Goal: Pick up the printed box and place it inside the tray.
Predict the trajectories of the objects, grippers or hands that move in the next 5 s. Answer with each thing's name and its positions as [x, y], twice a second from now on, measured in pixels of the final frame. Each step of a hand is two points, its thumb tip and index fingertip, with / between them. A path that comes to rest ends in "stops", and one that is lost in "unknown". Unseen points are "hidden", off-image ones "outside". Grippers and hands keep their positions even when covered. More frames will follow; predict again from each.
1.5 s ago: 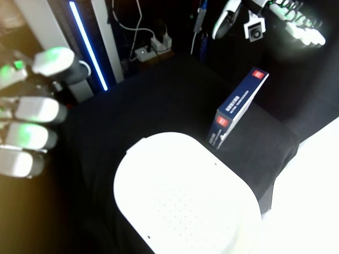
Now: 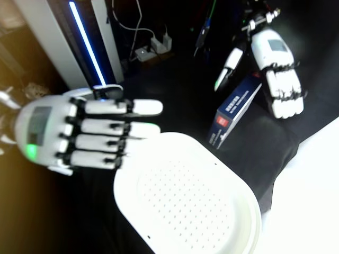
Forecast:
blue and white printed box: [237, 108] [242, 104] [246, 99] [250, 95] [226, 81] [203, 66] [185, 64] [176, 70] [177, 74] [180, 82] [184, 100]
left robot hand: [121, 92]/[161, 107] [122, 90]/[163, 105] [123, 89]/[165, 103] [124, 88]/[167, 101] [134, 85]/[180, 94] [145, 82]/[194, 88] [157, 80]/[209, 79] [164, 85]/[201, 91] [168, 89]/[191, 97] [166, 98]/[188, 105] [167, 116]/[188, 124]
right robot hand: [216, 89]/[279, 115] [224, 85]/[273, 109] [233, 81]/[267, 103] [241, 77]/[261, 96] [227, 67]/[242, 86] [214, 57]/[223, 75] [198, 56]/[205, 75] [188, 61]/[195, 81] [183, 58]/[198, 79] [155, 33]/[212, 59] [158, 24]/[226, 46]

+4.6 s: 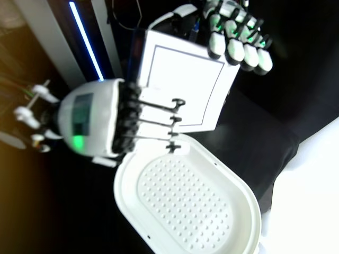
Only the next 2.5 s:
blue and white printed box: [181, 83] [184, 105] [187, 126] [190, 143] [185, 157] [181, 185]
left robot hand: [165, 99]/[187, 107] [167, 120]/[188, 128] [169, 140]/[190, 150] [175, 152]/[198, 162] [172, 164]/[193, 174] [167, 125]/[248, 144]
right robot hand: [150, 28]/[215, 56] [160, 23]/[229, 43] [170, 17]/[243, 30] [177, 17]/[251, 26] [177, 20]/[249, 33] [177, 21]/[251, 35]

